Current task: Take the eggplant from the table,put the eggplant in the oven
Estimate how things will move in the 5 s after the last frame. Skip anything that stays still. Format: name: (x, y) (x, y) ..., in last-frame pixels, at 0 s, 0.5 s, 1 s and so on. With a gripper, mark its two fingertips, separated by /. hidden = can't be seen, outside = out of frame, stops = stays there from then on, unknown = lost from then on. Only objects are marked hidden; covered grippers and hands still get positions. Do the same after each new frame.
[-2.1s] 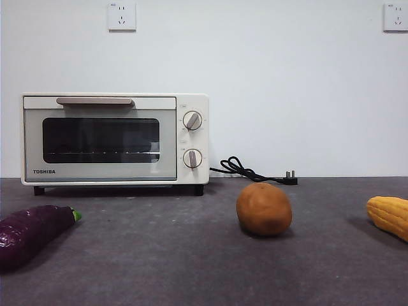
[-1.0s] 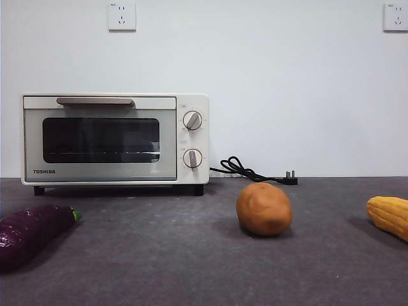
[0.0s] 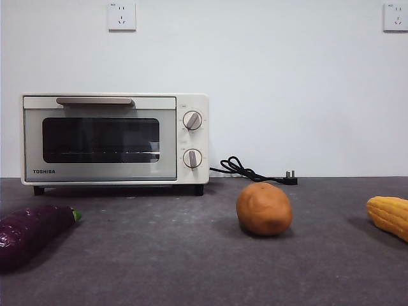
toaster oven door: (99, 138) (99, 138) (99, 138) (99, 138) (99, 138) (99, 138) (99, 138) (96, 139) (88, 152) (81, 187) (80, 189)
left black gripper: outside outside outside (88, 65)/(90, 62) (92, 88)/(94, 86) (90, 97)/(92, 94) (93, 99)/(96, 96) (108, 105)/(111, 102) (124, 129)/(127, 127) (133, 131)/(137, 128) (132, 117)/(137, 115)

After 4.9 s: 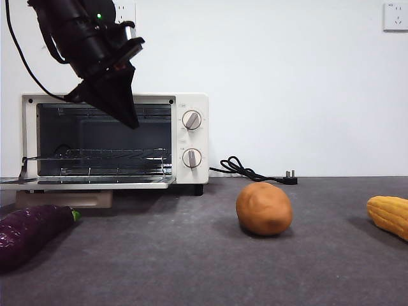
purple eggplant: (31, 234) (31, 234) (31, 234) (31, 234) (31, 234) (31, 234) (31, 234) (30, 234) (38, 199) (69, 124) (127, 108)
left black gripper: (134, 129)/(138, 126) (120, 36)/(125, 34) outside outside outside outside outside outside outside outside outside
right black gripper: outside outside outside (70, 0)/(138, 20) (0, 70)/(81, 134) (0, 148)/(58, 193) (0, 199)/(65, 227) (0, 227)/(55, 243) (12, 194)/(48, 206) (50, 113)/(82, 130) (115, 99)/(135, 115)

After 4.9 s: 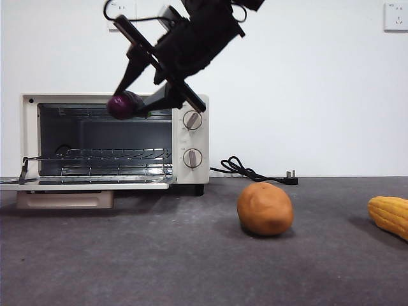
purple eggplant: (126, 106) (129, 118) (132, 140) (131, 146) (127, 147) stops
right black gripper: (113, 96)/(135, 112) (119, 111)/(136, 126) (119, 135)/(137, 148) (109, 135)/(136, 155) (114, 114)/(148, 135) (120, 65)/(159, 88) outside outside outside outside outside

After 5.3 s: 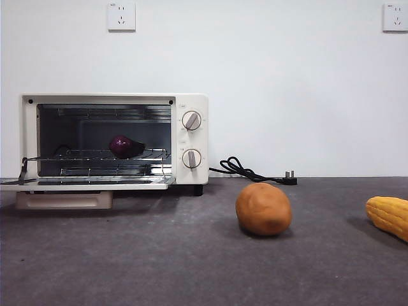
toaster oven door: (80, 189) (80, 189) (80, 189) (80, 189) (80, 189) (80, 189) (80, 189) (80, 189) (79, 187) (84, 169) (92, 146)
left black gripper: outside outside outside outside outside outside outside outside outside (4, 166)/(6, 162) (13, 149)/(15, 146)

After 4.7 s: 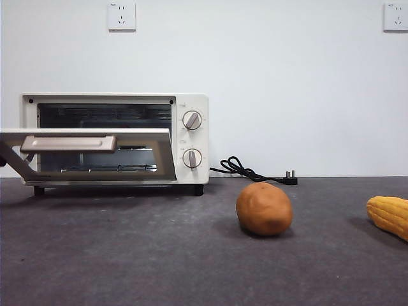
toaster oven door: (89, 153) (94, 140) (99, 138) stops
left black gripper: (4, 166)/(6, 162) (20, 135)/(22, 131) (34, 122)/(36, 118) (42, 112)/(44, 109) (36, 3)/(39, 1) outside outside outside outside outside outside

